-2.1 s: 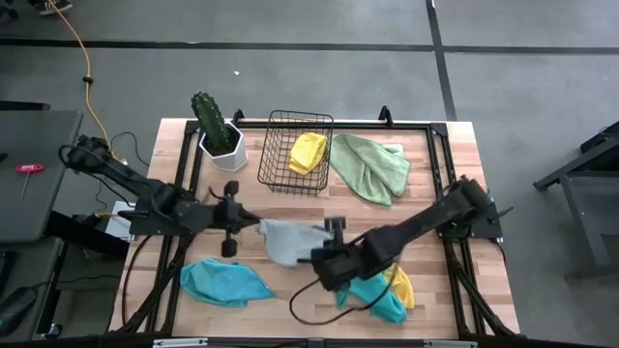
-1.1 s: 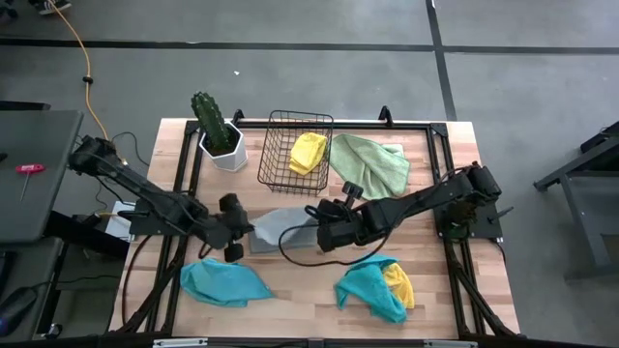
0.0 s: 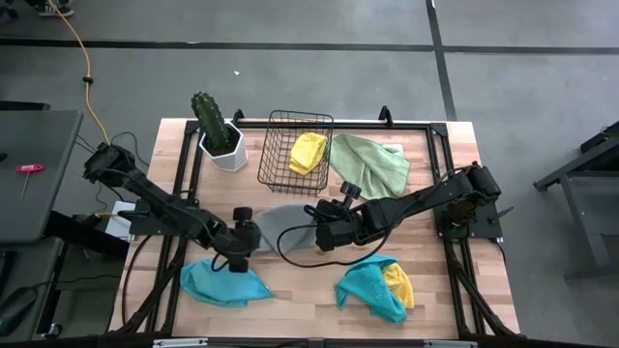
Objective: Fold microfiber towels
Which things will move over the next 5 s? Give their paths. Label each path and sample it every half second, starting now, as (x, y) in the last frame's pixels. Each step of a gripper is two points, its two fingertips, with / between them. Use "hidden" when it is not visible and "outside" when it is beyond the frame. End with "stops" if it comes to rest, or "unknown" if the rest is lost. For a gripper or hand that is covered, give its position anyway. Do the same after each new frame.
gray microfiber towel: (286, 229) (286, 229) (286, 229) (286, 229) (283, 221) (279, 212) (280, 210) (285, 213) (290, 216) (289, 211) (287, 205)
robot's left gripper: (260, 236)/(260, 247) (276, 249)/(274, 259) (282, 250)/(280, 260) (282, 253)/(282, 253) (275, 235)/(275, 235) (251, 188)/(251, 188) (239, 166)/(239, 166) (237, 160)/(237, 160) (242, 178)/(242, 178) (245, 197)/(245, 197) (242, 171)/(242, 171)
robot's right gripper: (323, 207)/(323, 207) (323, 208)/(323, 208) (322, 208)/(322, 208) (322, 209)/(322, 209) (322, 209)/(322, 209) (322, 207)/(322, 207) (354, 202)/(354, 202) (354, 194)/(354, 194) (353, 203)/(353, 203) (343, 217)/(343, 217) (344, 196)/(344, 196)

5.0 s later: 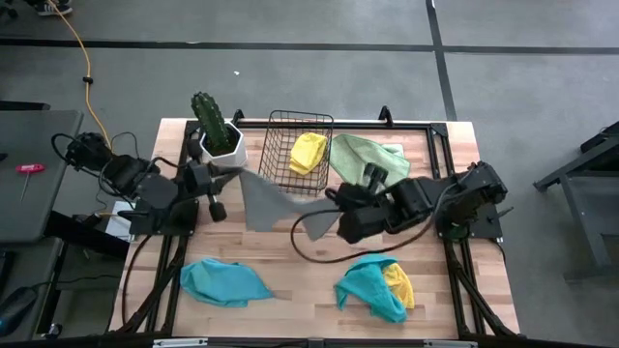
gray microfiber towel: (287, 205) (290, 200) (292, 196) (295, 191) (300, 198) (304, 230) (301, 243) (300, 237) (300, 232) (301, 229) (301, 227)
robot's left gripper: (242, 171)/(242, 171) (245, 173)/(245, 173) (232, 160)/(232, 160) (235, 168)/(235, 168) (239, 177)/(239, 177) (246, 230)/(246, 230) (245, 263)/(245, 263) (248, 233)/(248, 233) (257, 213)/(257, 213) (261, 204)/(261, 204) (261, 201)/(261, 202)
robot's right gripper: (344, 196)/(344, 196) (358, 184)/(358, 184) (362, 177)/(362, 177) (360, 186)/(360, 186) (357, 205)/(357, 205) (352, 254)/(352, 254) (348, 278)/(348, 278) (348, 248)/(348, 248) (359, 227)/(359, 227) (356, 218)/(356, 218) (352, 214)/(352, 214)

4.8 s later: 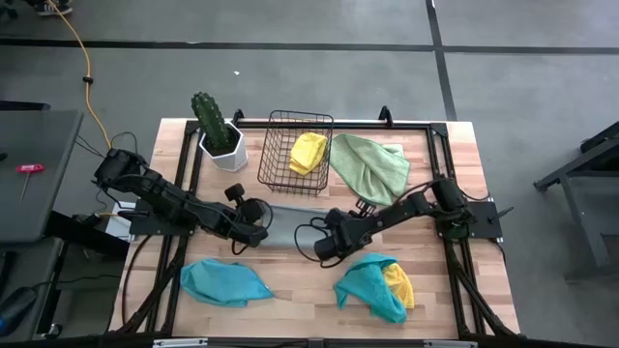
robot's left gripper: (261, 203)/(261, 203) (260, 197)/(261, 198) (260, 188)/(264, 197) (257, 191)/(261, 202) (267, 192)/(269, 204) (267, 209)/(268, 220) (268, 225)/(268, 225) (265, 211)/(265, 211) (262, 204)/(262, 204) (258, 204)/(258, 204) (252, 203)/(252, 203)
robot's right gripper: (353, 216)/(353, 216) (350, 212)/(351, 210) (352, 199)/(357, 190) (355, 204)/(359, 195) (362, 200)/(366, 191) (351, 217)/(354, 212) (338, 231)/(339, 229) (338, 225)/(338, 224) (347, 213)/(348, 212) (352, 206)/(353, 205) (355, 194)/(356, 193)

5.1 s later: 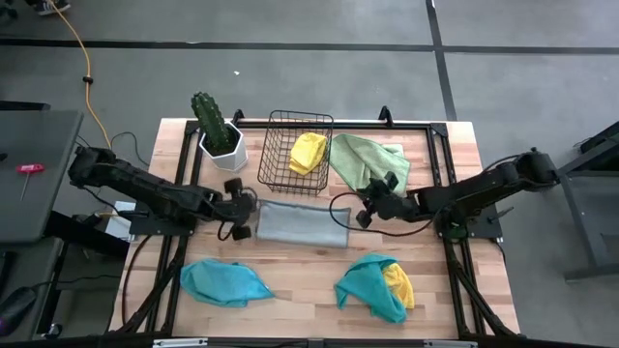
gray microfiber towel: (303, 224) (303, 224) (303, 225) (303, 226) (303, 226) (303, 225) (303, 225) (302, 232) (301, 240) (300, 234) (300, 230)
robot's left gripper: (255, 208)/(255, 208) (260, 236)/(260, 237) (260, 234)/(257, 244) (260, 234)/(257, 242) (260, 237)/(260, 237) (259, 238)/(259, 238) (259, 238)/(259, 238) (255, 244)/(255, 244) (254, 247)/(254, 247) (254, 228)/(254, 228) (254, 223)/(254, 224)
robot's right gripper: (355, 192)/(356, 191) (343, 190)/(344, 189) (343, 190)/(344, 189) (341, 196)/(342, 195) (336, 225)/(336, 223) (338, 251)/(338, 240) (346, 250)/(346, 239) (346, 251)/(346, 251) (343, 256)/(343, 256) (344, 236)/(344, 236) (343, 230)/(343, 230)

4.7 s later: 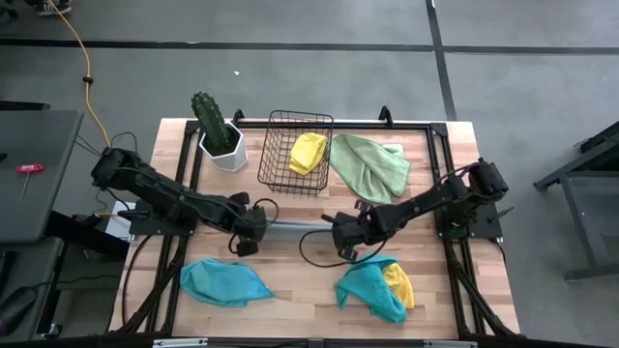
gray microfiber towel: (300, 231) (300, 229) (300, 228) (300, 228) (300, 227) (302, 226) (303, 226) (308, 225) (314, 223) (320, 222) (328, 222)
robot's left gripper: (254, 226)/(254, 226) (254, 218)/(255, 220) (258, 201)/(259, 210) (266, 217)/(266, 226) (261, 212)/(262, 220) (262, 209)/(263, 218) (261, 207)/(262, 216) (260, 209)/(260, 217) (255, 206)/(256, 214) (252, 204)/(253, 212) (275, 212)/(275, 220)
robot's right gripper: (345, 230)/(345, 230) (342, 230)/(344, 227) (344, 223)/(348, 213) (332, 237)/(334, 226) (331, 234)/(334, 224) (340, 225)/(344, 214) (358, 230)/(365, 224) (346, 230)/(353, 228) (342, 229)/(348, 227) (355, 224)/(355, 224) (372, 220)/(372, 220)

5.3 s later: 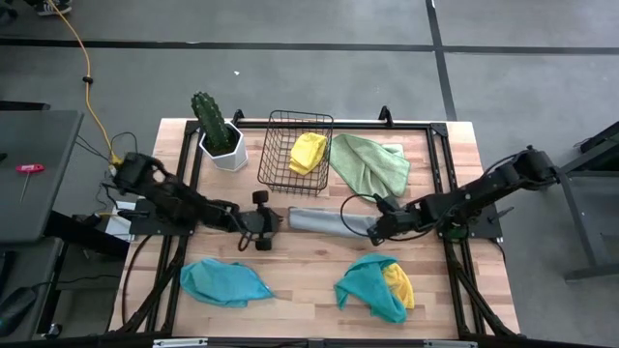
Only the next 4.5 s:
gray microfiber towel: (333, 222) (331, 222) (321, 221) (315, 221) stops
robot's left gripper: (283, 218)/(283, 220) (296, 223)/(296, 223) (296, 224)/(296, 224) (296, 224)/(296, 224) (297, 224)/(297, 224) (297, 224)/(297, 224) (296, 224)/(296, 224) (297, 233)/(297, 233) (313, 219)/(313, 219) (305, 215)/(305, 215)
robot's right gripper: (374, 229)/(374, 229) (371, 224)/(371, 224) (339, 223)/(339, 223) (320, 221)/(320, 221) (313, 219)/(313, 219) (307, 221)/(310, 218) (310, 222)/(314, 212) (324, 223)/(329, 213) stops

